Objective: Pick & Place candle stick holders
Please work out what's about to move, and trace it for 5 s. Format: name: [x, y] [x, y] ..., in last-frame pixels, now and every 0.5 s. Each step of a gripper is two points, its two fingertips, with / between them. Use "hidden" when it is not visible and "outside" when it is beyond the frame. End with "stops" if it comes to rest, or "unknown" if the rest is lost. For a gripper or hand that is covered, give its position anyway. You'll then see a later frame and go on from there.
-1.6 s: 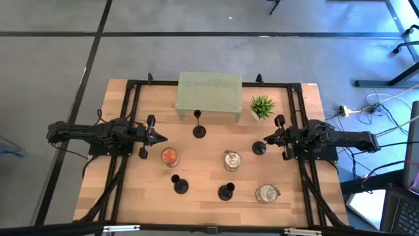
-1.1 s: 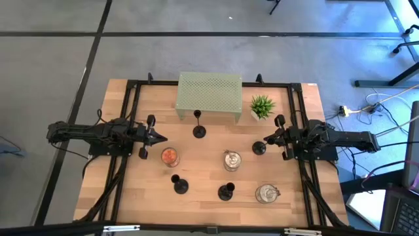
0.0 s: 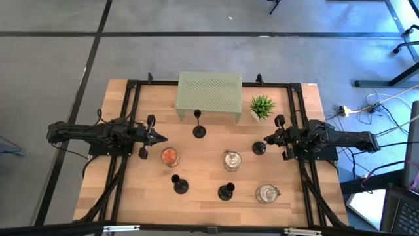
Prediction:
robot's left gripper: [168, 140]/[168, 140] [168, 140]/[168, 140] [168, 140]/[168, 140] [168, 140]/[168, 140] [168, 140]/[168, 140] [168, 140]/[168, 140] [168, 140]/[168, 140] [168, 140]/[168, 140] [167, 137]/[167, 137] [166, 136]/[166, 136] [162, 125]/[162, 128]
robot's right gripper: [264, 139]/[264, 139] [264, 139]/[264, 139] [264, 139]/[264, 139] [264, 139]/[264, 139] [264, 139]/[264, 139] [265, 138]/[265, 138] [269, 135]/[269, 135] [272, 128]/[272, 128] [279, 133]/[278, 129] [282, 142]/[280, 136] [281, 142]/[278, 137]

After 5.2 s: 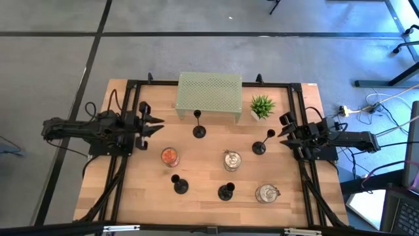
black candlestick holder: [199, 125] [199, 125] [199, 125] [199, 125] [198, 124] [196, 122] [194, 120] [192, 108] [189, 80] [188, 64] [187, 64]
robot's left gripper: [165, 121]/[165, 126] [177, 117]/[177, 121] [187, 116]/[189, 120] [197, 117]/[198, 121] [200, 117]/[201, 120] [200, 119]/[200, 119] [191, 120]/[191, 120] [189, 95]/[189, 96] [187, 66]/[187, 66] [186, 55]/[187, 55] [186, 55]/[187, 57]

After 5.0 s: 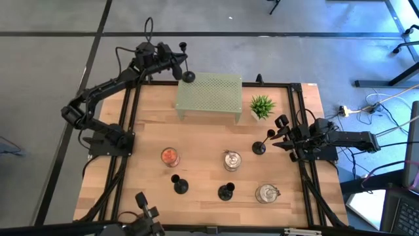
black candlestick holder: [263, 143] [263, 143] [263, 143] [263, 143] [263, 143] [263, 143] [263, 143] [263, 143] [260, 139] [253, 130] [246, 121]
robot's left gripper: [186, 55]/[187, 57] [186, 56]/[188, 59] [181, 60]/[184, 65] [182, 86]/[183, 91] [186, 99]/[185, 105] [187, 109]/[186, 115] [188, 114]/[186, 120] [188, 117]/[186, 123] [187, 111]/[186, 117] stops
robot's right gripper: [273, 144]/[270, 139] [273, 144]/[270, 139] [273, 144]/[270, 139] [275, 144]/[272, 139] [272, 153]/[269, 149] [267, 149]/[266, 146] [266, 141]/[267, 138] [262, 141]/[262, 137] [260, 140]/[261, 139] [258, 136]/[258, 135] [251, 121]/[251, 119]

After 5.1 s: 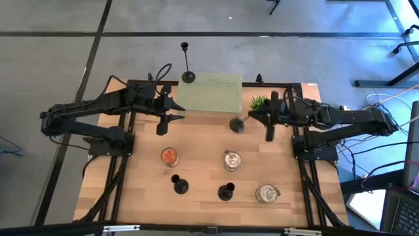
black candlestick holder: [244, 119] [240, 94] [236, 68] stops
robot's left gripper: [185, 111]/[185, 117] [185, 111]/[185, 117] [185, 111]/[185, 117] [185, 111]/[185, 117] [185, 111]/[185, 117] [185, 111]/[185, 117] [183, 114]/[182, 120] [170, 148]/[166, 153] [172, 174]/[167, 179] [180, 180]/[175, 185] [180, 183]/[179, 183]
robot's right gripper: [248, 113]/[248, 111] [238, 76]/[239, 75] [234, 65]/[235, 64] [233, 66]/[234, 66] [234, 67]/[235, 65] [232, 69]/[236, 65] [238, 86]/[241, 81] [238, 113]/[240, 108] [235, 120]/[237, 114] [232, 118]/[233, 112] [232, 118]/[233, 112]

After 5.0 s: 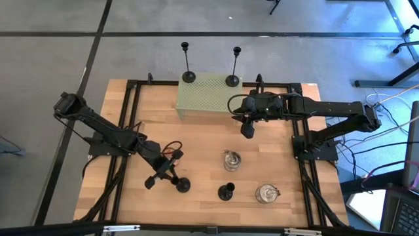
black candlestick holder: [181, 184] [191, 147] [200, 111] [205, 84] [205, 70] [203, 68] stops
robot's left gripper: [180, 183]/[179, 183] [197, 159]/[197, 160] [204, 111]/[204, 112] [205, 76]/[205, 76] [204, 66]/[204, 66] [202, 64]/[203, 64] [202, 63]/[203, 65] [202, 63]/[203, 65] [203, 76]/[204, 78] [194, 91]/[194, 91] [193, 93]/[193, 93]
robot's right gripper: [232, 118]/[233, 112] [231, 117]/[233, 112] [231, 117]/[233, 112] [231, 117]/[233, 112] [231, 117]/[233, 112] [231, 117]/[233, 112] [231, 117]/[233, 112] [231, 117]/[233, 112] [231, 130]/[232, 125] [242, 170]/[241, 165] [235, 193]/[233, 187]

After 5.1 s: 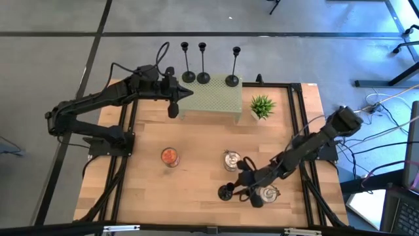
black candlestick holder: [227, 191] [227, 191] [225, 186] [213, 166] [204, 130] [209, 91] [217, 74] [218, 72] [218, 71] [219, 69] [221, 68]
robot's left gripper: [193, 93]/[193, 93] [194, 92]/[194, 92] [194, 92]/[194, 92] [194, 92]/[194, 92] [193, 92]/[193, 92] [182, 92]/[182, 92] stops
robot's right gripper: [233, 195]/[231, 189] [227, 192]/[226, 187] [224, 185]/[224, 183] [214, 170]/[214, 169] [204, 128]/[205, 127] [210, 90]/[211, 89] [216, 75]/[218, 74] [219, 70]/[220, 69] stops

